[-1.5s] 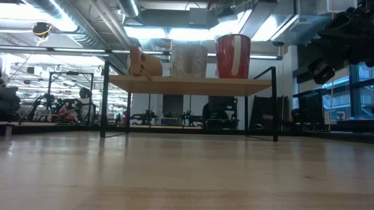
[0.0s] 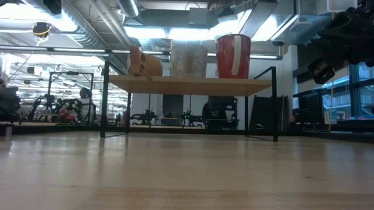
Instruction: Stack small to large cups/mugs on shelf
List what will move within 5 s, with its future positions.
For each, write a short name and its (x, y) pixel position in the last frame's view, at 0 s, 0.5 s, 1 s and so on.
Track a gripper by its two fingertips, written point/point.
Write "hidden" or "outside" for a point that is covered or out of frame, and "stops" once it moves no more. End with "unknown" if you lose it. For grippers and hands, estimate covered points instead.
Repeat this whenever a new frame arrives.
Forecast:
robot's left gripper: outside outside outside outside (36, 11)/(34, 10) stops

